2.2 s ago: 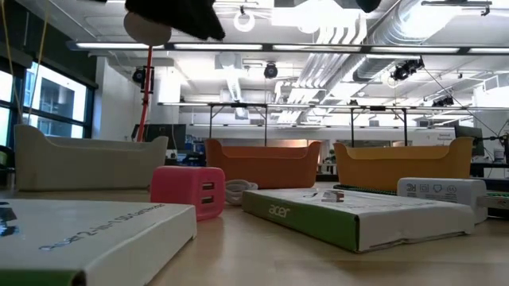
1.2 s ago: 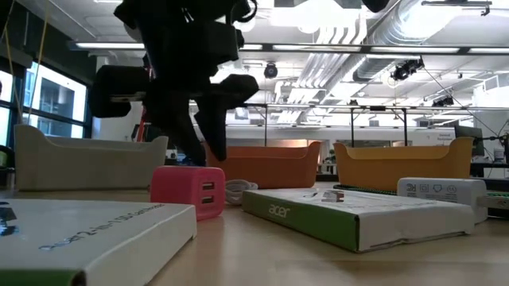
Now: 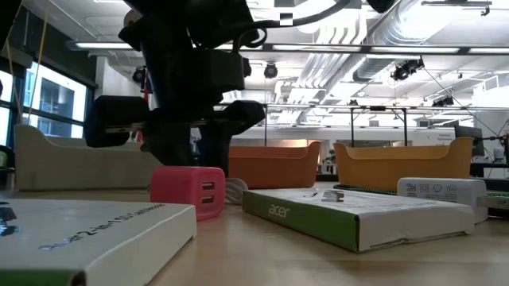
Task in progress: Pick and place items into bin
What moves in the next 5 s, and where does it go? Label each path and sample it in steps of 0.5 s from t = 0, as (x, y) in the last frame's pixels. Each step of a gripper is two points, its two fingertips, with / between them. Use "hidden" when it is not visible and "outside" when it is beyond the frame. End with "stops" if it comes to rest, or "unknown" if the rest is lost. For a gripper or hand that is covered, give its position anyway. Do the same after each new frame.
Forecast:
coiled white cable: (209, 191) (206, 190) (202, 177) (187, 138) (160, 111) (130, 119) (100, 127) hidden hidden hidden hidden
robot's left gripper: (226, 173)/(208, 177) (218, 175)/(215, 175) (211, 168)/(207, 168) (202, 124)/(200, 123) (152, 94)/(150, 94) (123, 100)/(121, 101) (98, 125)/(95, 127) (112, 119)/(105, 124) (124, 117)/(113, 119) (159, 77)/(151, 77) (174, 55)/(166, 53)
robot's right gripper: outside outside outside outside outside outside outside outside outside/(446, 28) outside/(493, 47) outside

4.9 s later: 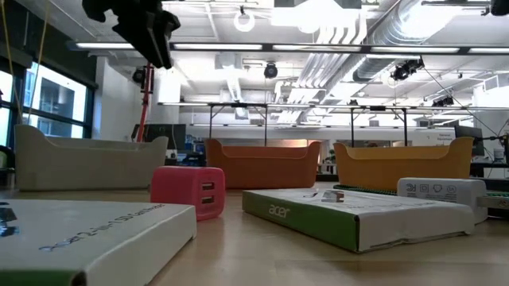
green braided cable: (428, 193) (428, 193) (425, 193) (416, 193) (398, 189) (353, 169) (294, 142) (262, 148) (259, 161) (264, 178) (269, 191)
robot's left gripper: (173, 56)/(165, 54) (181, 51)/(175, 48) (181, 50)/(174, 47) (181, 50)/(174, 47) (179, 39)/(170, 36) outside (196, 24)/(185, 15) (201, 32)/(191, 24) (205, 32)/(197, 25) (205, 32)/(197, 25) (214, 81)/(204, 81)
robot's right gripper: outside outside outside (507, 208)/(499, 207) (469, 191)/(465, 191) (421, 168)/(418, 168) (350, 139)/(348, 140) (326, 164)/(324, 165) (326, 167)/(324, 168) (324, 165)/(321, 167) (325, 102)/(320, 112)

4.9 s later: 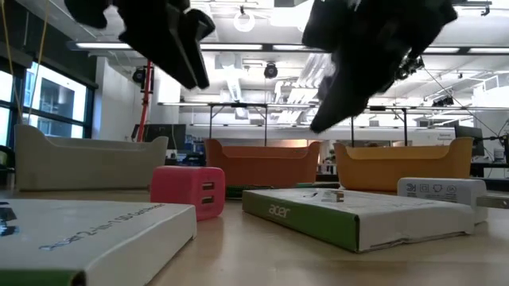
green braided cable: (269, 191) (269, 191) (269, 191) (268, 191) (267, 190) (262, 181) (245, 135) (216, 97) (146, 101) (106, 120) (91, 126)
robot's left gripper: (211, 71)/(201, 70) (230, 112)/(221, 112) (236, 148)/(226, 148) (233, 163)/(224, 164) (230, 177)/(221, 180) (227, 175)/(226, 176) (237, 128)/(237, 128) (192, 81)/(192, 81) (130, 82)/(130, 82) (86, 104)/(86, 104) (76, 107)/(74, 108)
robot's right gripper: (320, 120)/(315, 127) (373, 29)/(364, 45) outside outside outside outside outside outside outside outside outside

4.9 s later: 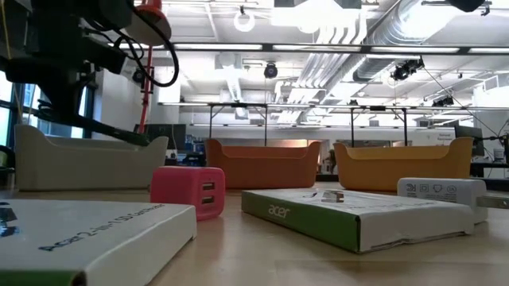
pink USB charger: (188, 193) (188, 193) (188, 193) (188, 193) (188, 193) (188, 193) (191, 192) (199, 192) (200, 191) (204, 191) (206, 191)
robot's left gripper: (75, 107)/(74, 108) (87, 99)/(78, 103) (197, 20)/(187, 13) (195, 18)/(173, 6) (199, 54)/(165, 45) (221, 91)/(174, 85) (228, 131)/(183, 134) (237, 127)/(199, 124) (234, 157)/(200, 156) (233, 160)/(203, 161) (227, 161)/(208, 161)
robot's right gripper: outside outside (459, 44)/(452, 57) (491, 80)/(478, 89) (507, 84)/(492, 95) outside/(507, 88) outside/(506, 86) outside/(502, 87) outside/(495, 87) stops

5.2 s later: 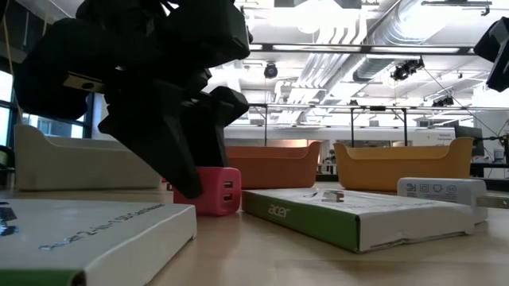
pink USB charger: (207, 191) (207, 191) (242, 127) (271, 97) (266, 111) hidden hidden hidden hidden hidden hidden
white wall charger: (442, 200) (442, 200) (442, 200) (442, 200) (442, 200) (442, 200) (442, 200) (442, 200) (442, 200) (437, 200) (390, 195)
robot's left gripper: (228, 161)/(205, 162) (228, 161)/(206, 161) (256, 110)/(239, 109) (290, 67)/(284, 69) (268, 103)/(266, 106) (264, 112)/(262, 115) (265, 136)/(263, 138) (268, 134)/(264, 138) (282, 100)/(270, 95) (276, 42)/(252, 24) (245, 33)/(211, 12)
robot's right gripper: outside/(494, 87) outside/(494, 87) outside/(494, 88) outside/(495, 89) (507, 75)/(492, 88) (481, 75)/(471, 86) (477, 74)/(468, 86) (476, 74)/(467, 86) outside/(496, 121) outside (418, 189)/(417, 192)

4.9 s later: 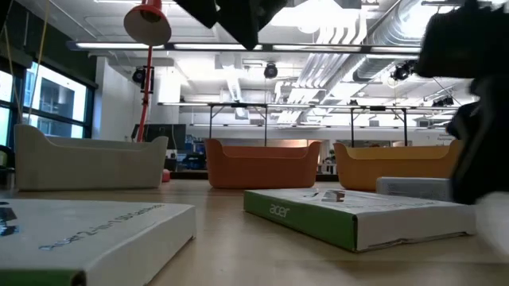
white wall charger: (418, 198) (327, 188) (313, 187) (307, 186) (307, 186) (304, 184) (298, 181) (294, 181) (295, 180) (305, 170) (317, 135)
robot's left gripper: (257, 25)/(225, 2) (258, 55)/(235, 50) (273, 101)/(261, 101) (308, 99)/(300, 99) (322, 139)/(313, 143) (321, 150)/(313, 157) (316, 165)/(308, 174) (310, 168)/(302, 176) (306, 169)/(301, 173) (322, 143)/(320, 146) (325, 108)/(322, 110)
robot's right gripper: (455, 191)/(448, 194) (346, 185)/(351, 186) (366, 106)/(369, 113) (479, 25)/(469, 46) outside/(493, 40) outside/(494, 38) (504, 15)/(489, 38) stops

